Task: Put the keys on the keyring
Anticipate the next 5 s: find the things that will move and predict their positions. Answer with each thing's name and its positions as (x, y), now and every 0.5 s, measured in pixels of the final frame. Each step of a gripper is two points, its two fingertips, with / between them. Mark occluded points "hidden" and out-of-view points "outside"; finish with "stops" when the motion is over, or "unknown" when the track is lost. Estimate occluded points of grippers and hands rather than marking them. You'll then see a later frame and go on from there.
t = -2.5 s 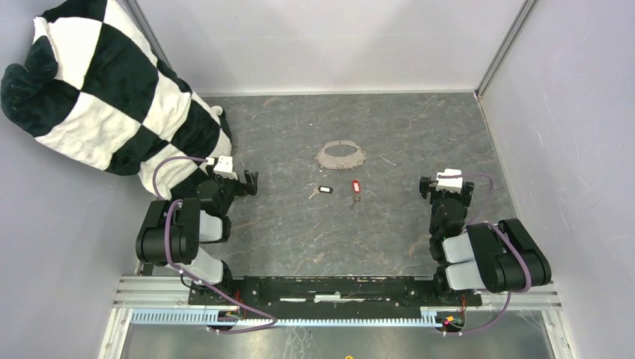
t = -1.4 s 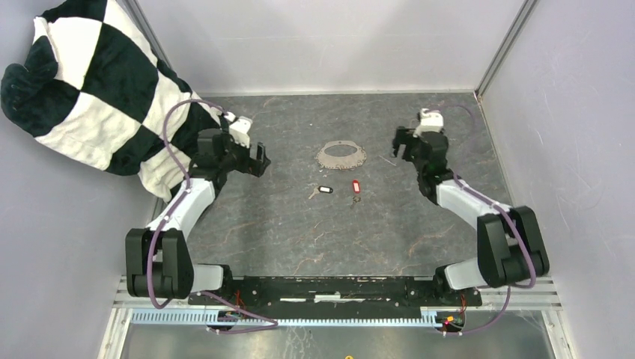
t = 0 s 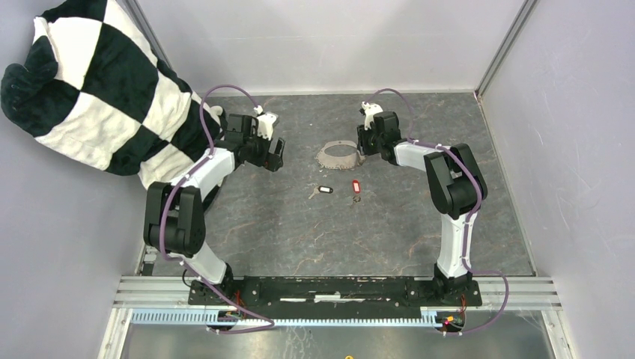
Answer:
large flat metal keyring: (340, 155) (339, 156) (329, 154) (318, 180) (307, 205) (309, 202) (306, 205) (296, 205) (296, 212) stops
robot's left gripper: (261, 155)/(281, 164) (261, 156)/(282, 165) (265, 125)/(286, 139) (280, 134)/(295, 156) (288, 160)/(294, 180) (294, 166)/(299, 194) (289, 168)/(298, 194) (293, 179)/(296, 192) (291, 172)/(294, 191) (291, 185)/(291, 197) (295, 195)/(295, 198)
robot's right gripper: (360, 147)/(366, 145) (362, 145)/(362, 145) (338, 125)/(338, 125) (314, 152)/(314, 152) (307, 175)/(307, 175) (301, 184)/(301, 184) (301, 179)/(301, 179) (301, 180)/(301, 180) (296, 187)/(296, 187) stops

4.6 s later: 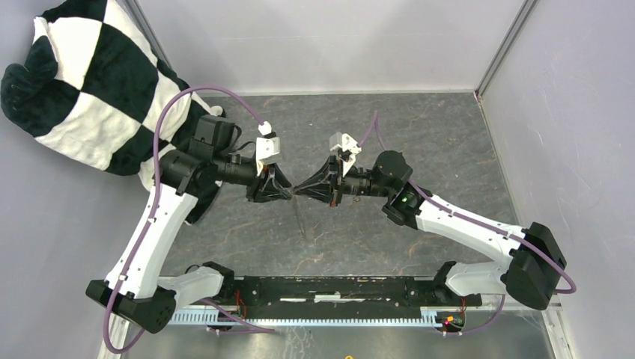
large flat metal keyring: (299, 214) (297, 214) (298, 214) (298, 214) (308, 208) (311, 208) (313, 208) (311, 210) (303, 215) stops
robot's left gripper: (291, 187)/(292, 196) (295, 194)/(295, 197) (294, 194)/(294, 194) (295, 195)/(295, 195) (300, 191)/(300, 191) (303, 190)/(303, 190) (304, 192)/(304, 192) (300, 182)/(300, 195) (296, 185)/(296, 194) (296, 191)/(295, 197) (297, 194)/(297, 203)
robot's right gripper: (294, 190)/(294, 190) (292, 188)/(292, 188) (290, 187)/(290, 187) (294, 197)/(294, 184) (313, 200)/(314, 184) (307, 195)/(306, 184) (300, 186)/(300, 184) (301, 179)/(301, 179) (301, 186)/(301, 186) (300, 194)/(300, 194) (297, 195)/(297, 195)

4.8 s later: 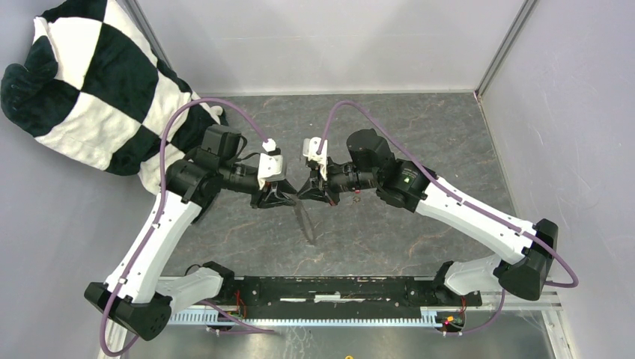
robot's left gripper: (297, 194)/(296, 203) (298, 199)/(298, 199) (299, 199)/(299, 199) (306, 195)/(306, 195) (311, 192)/(311, 192) (312, 194)/(312, 194) (308, 193)/(308, 193) (302, 196)/(302, 196) (302, 203)/(302, 203) (301, 204)/(301, 204) (300, 213)/(300, 213)
robot's right gripper: (298, 195)/(298, 195) (296, 194)/(296, 194) (306, 198)/(309, 179) (323, 208)/(324, 192) (318, 198)/(319, 187) (314, 197)/(315, 186) (317, 200)/(320, 184) (321, 200)/(324, 185) (313, 207)/(315, 194) (303, 206)/(304, 194) (318, 210)/(320, 197)

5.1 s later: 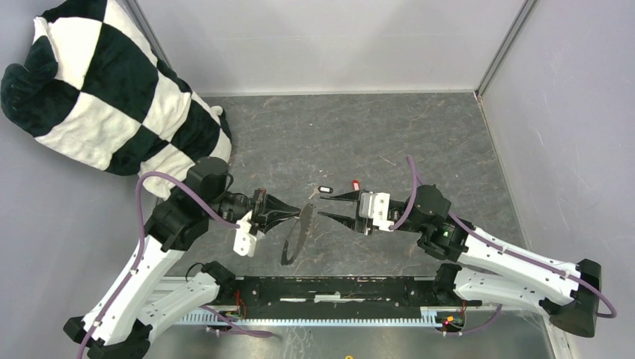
large flat metal keyring: (299, 231) (303, 228) (305, 226) (308, 227) (316, 224) (320, 229) (317, 227) (316, 225) (322, 225) (310, 217) (310, 217)
robot's left gripper: (301, 212)/(301, 212) (304, 212)/(304, 212) (305, 210)/(305, 210) (309, 208)/(309, 208) (310, 208)/(310, 208) (310, 203)/(308, 211) (304, 206)/(303, 211) (303, 211)/(302, 215) (304, 204)/(302, 216) stops
robot's right gripper: (318, 211)/(320, 198) (311, 217)/(311, 207) (307, 220)/(307, 208) (312, 210)/(313, 200) (310, 210)/(310, 205) (301, 202)/(301, 202) (306, 204)/(306, 204) stops

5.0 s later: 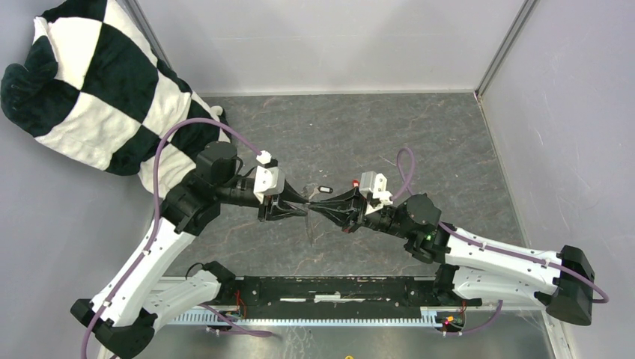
large flat metal keyring: (310, 217) (310, 220) (308, 222) (307, 224) (307, 226) (309, 220) (322, 207) (314, 218) (315, 223) (314, 221) (310, 228)
robot's right gripper: (309, 204)/(309, 204) (308, 207)/(309, 201) (296, 206)/(296, 197) (302, 210)/(302, 204) (302, 207)/(302, 201) (304, 199)/(304, 199) (314, 196)/(314, 196) (313, 196)/(313, 196) (312, 199)/(312, 199) (309, 198)/(309, 196) (305, 196)/(304, 182)

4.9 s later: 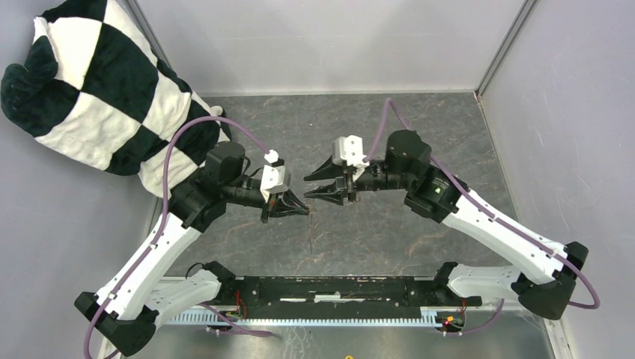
large flat metal keyring: (311, 228) (308, 227) (309, 226) (311, 224) (315, 221) (315, 224) (319, 219) (324, 223) (325, 229) (315, 229) (317, 223)
robot's left gripper: (309, 212)/(309, 212) (308, 212)/(308, 212) (308, 210)/(308, 210) (308, 209)/(308, 209) (308, 205)/(308, 209) (315, 196)/(314, 204) (315, 195)/(315, 208) (318, 193)/(318, 207) (318, 198)/(318, 207) (317, 200)/(316, 209) (315, 202)/(314, 211)
robot's right gripper: (305, 194)/(305, 180) (307, 203)/(306, 195) (308, 208)/(306, 197) (304, 203)/(304, 203) (310, 201)/(310, 201) (318, 202)/(318, 202) (323, 195)/(323, 195) (318, 196)/(318, 196) (314, 198)/(314, 198) stops

